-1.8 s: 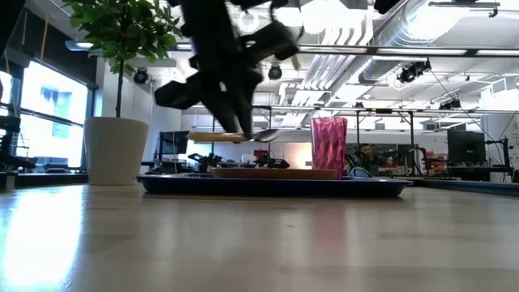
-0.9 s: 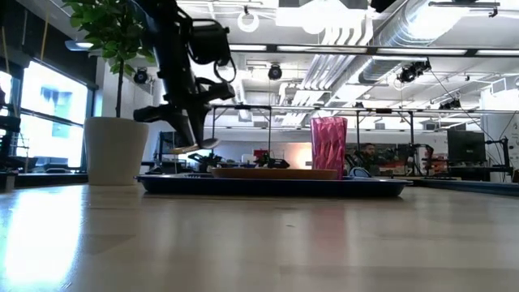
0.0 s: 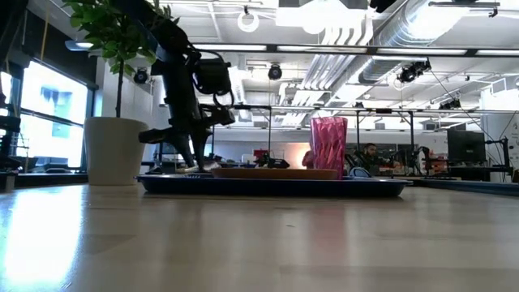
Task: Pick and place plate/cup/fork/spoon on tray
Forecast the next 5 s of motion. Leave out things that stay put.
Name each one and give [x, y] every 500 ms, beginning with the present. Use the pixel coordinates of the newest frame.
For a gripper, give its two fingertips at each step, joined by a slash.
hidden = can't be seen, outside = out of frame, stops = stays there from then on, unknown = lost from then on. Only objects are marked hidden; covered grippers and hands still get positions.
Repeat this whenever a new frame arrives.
robot's left gripper: [196, 172]/[199, 171] [197, 187]/[201, 186] [199, 188]/[202, 187] [196, 189]/[206, 186] [197, 178]/[208, 175] [207, 139]/[217, 134] [209, 70]/[214, 61] [191, 19]/[189, 5] [150, 43]/[143, 30] [130, 67]/[122, 54] [126, 78]/[119, 64]
robot's right gripper: [373, 10]/[378, 14] [373, 10]/[378, 14] [373, 10]/[378, 14] [372, 9]/[378, 14] [372, 9]/[378, 14] [367, 6]/[373, 11] [358, 0]/[364, 6] outside outside outside outside

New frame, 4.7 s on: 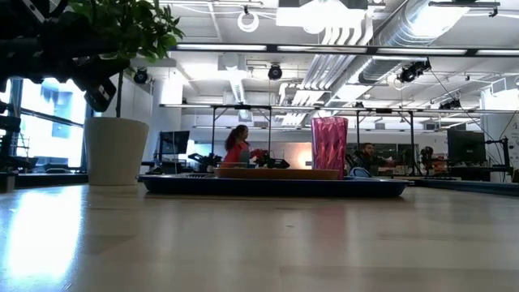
robot's left gripper: [129, 63]/[120, 50] [128, 81]/[122, 67] [132, 87]/[126, 76] [135, 88]/[128, 80] stops
robot's right gripper: outside outside [435, 8]/[426, 21] [442, 55]/[431, 68] [437, 69]/[428, 82] stops

